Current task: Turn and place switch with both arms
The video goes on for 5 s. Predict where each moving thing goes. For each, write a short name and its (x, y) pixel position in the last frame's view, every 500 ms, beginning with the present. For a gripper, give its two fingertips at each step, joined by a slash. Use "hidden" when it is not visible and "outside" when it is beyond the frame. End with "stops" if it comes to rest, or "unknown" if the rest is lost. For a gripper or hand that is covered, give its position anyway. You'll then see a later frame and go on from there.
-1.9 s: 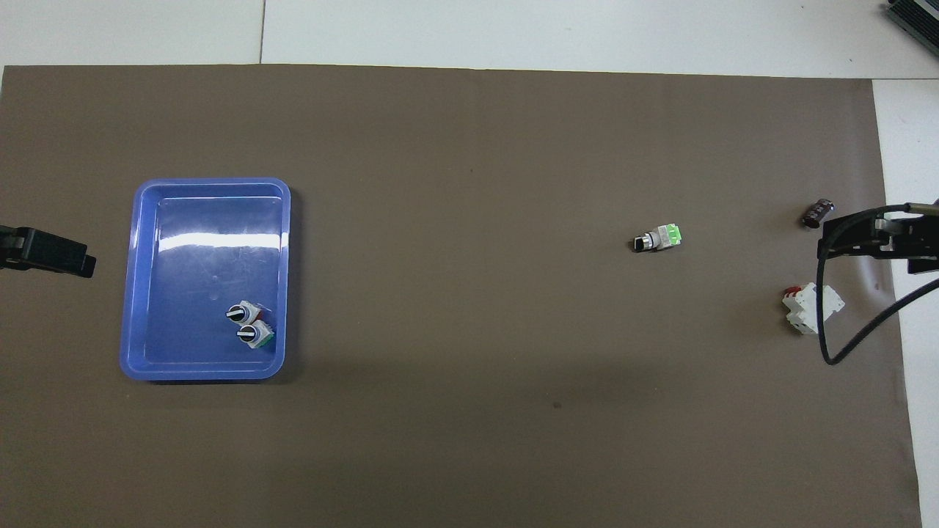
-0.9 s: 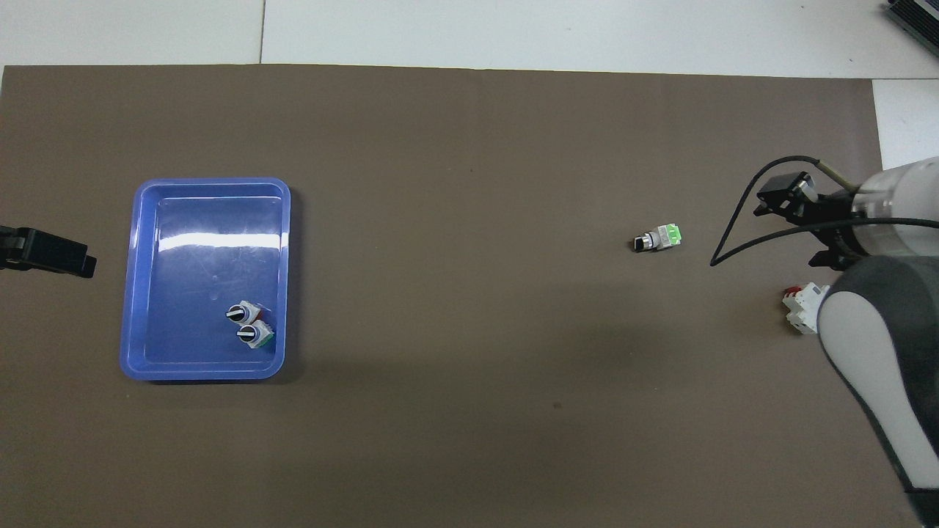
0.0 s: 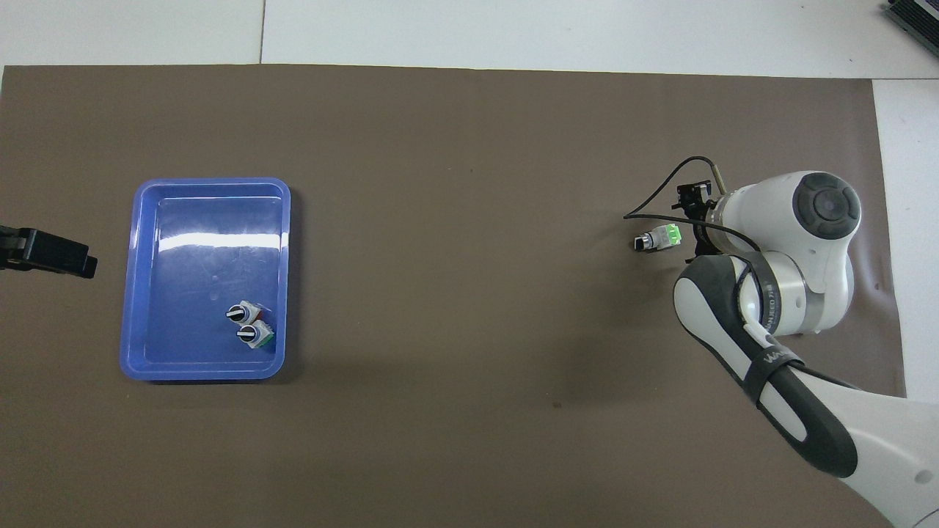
white and green rotary switch with black knob: (657, 239) (657, 239) (657, 243) (631, 246) (530, 261) (421, 288) (351, 294) (319, 292) (312, 293) stops
robot's left gripper: (89, 268)/(6, 260) (90, 269)/(7, 262) (90, 270)/(7, 263) (88, 277)/(5, 269) (112, 286)/(46, 279) (168, 277)/(120, 273) (239, 290)/(214, 283) (288, 299)/(267, 291) (294, 298)/(274, 291) (284, 292)/(280, 291) (284, 292)/(280, 292)
robot's right gripper: (688, 258)/(674, 208) (666, 270)/(652, 222) (666, 264)/(657, 228) (640, 257)/(633, 235) (536, 270)/(527, 245) (417, 309)/(411, 280) (350, 309)/(349, 278) (320, 310)/(320, 277) (311, 312)/(311, 279) stops

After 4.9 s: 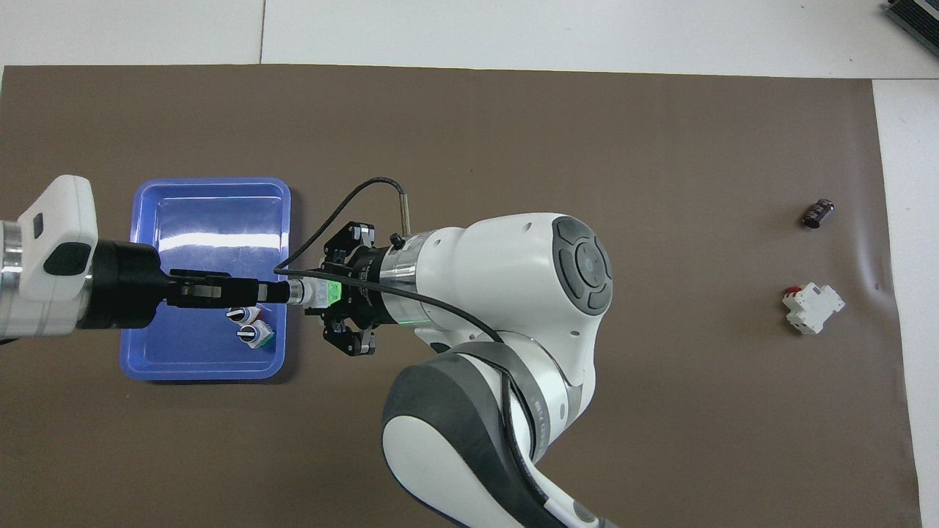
white and green rotary switch with black knob: (311, 293) (312, 289) (314, 284) (317, 282) (322, 282) (336, 283) (336, 274) (300, 268) (261, 276) (229, 276) (230, 286)
robot's left gripper: (284, 292)/(280, 292) (284, 286)/(280, 290) (288, 278)/(285, 285) (289, 275)/(289, 283) (289, 275)/(289, 283) (311, 278)/(310, 287) (305, 270)/(305, 279) (271, 257)/(271, 264) (236, 277)/(233, 283) (216, 269)/(212, 273) (217, 285)/(212, 289)
robot's right gripper: (310, 310)/(310, 277) (310, 307)/(310, 273) (313, 301)/(314, 267) (315, 299)/(315, 265) (314, 299)/(315, 265) (314, 313)/(316, 257) (360, 290)/(357, 213) (484, 266)/(453, 200) (657, 234)/(600, 198) (862, 233)/(787, 210) (932, 264)/(846, 245)

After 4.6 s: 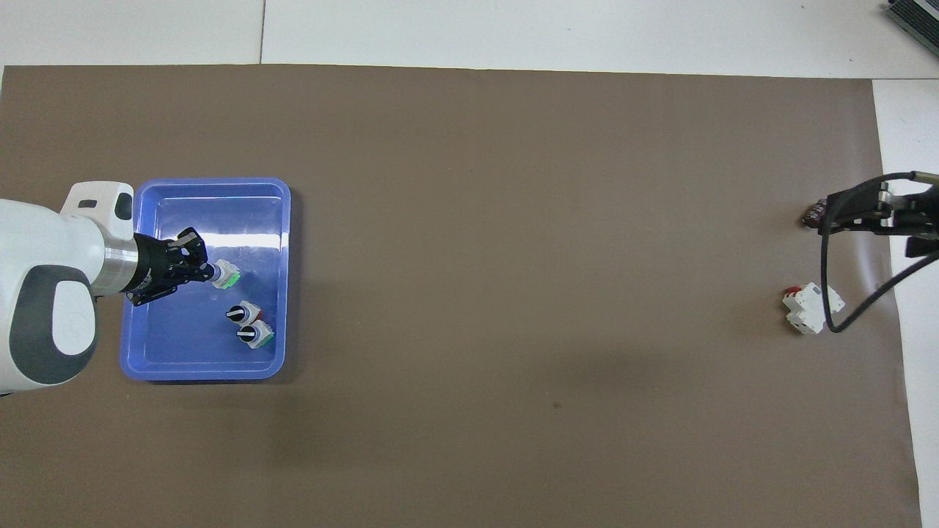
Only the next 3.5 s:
white and green rotary switch with black knob: (222, 274) (234, 290) stops
robot's left gripper: (209, 270)/(205, 273) (221, 283)/(211, 291) (220, 238)/(172, 268) (202, 234)/(142, 239) (146, 214)/(70, 207) (123, 224)/(42, 215) (121, 248)/(40, 240) (119, 259)/(39, 252)
robot's right gripper: (905, 246)/(823, 226) (926, 266)/(840, 247) (919, 275)/(834, 257) (920, 271)/(835, 252) (917, 272)/(832, 253) (914, 273)/(829, 257) stops

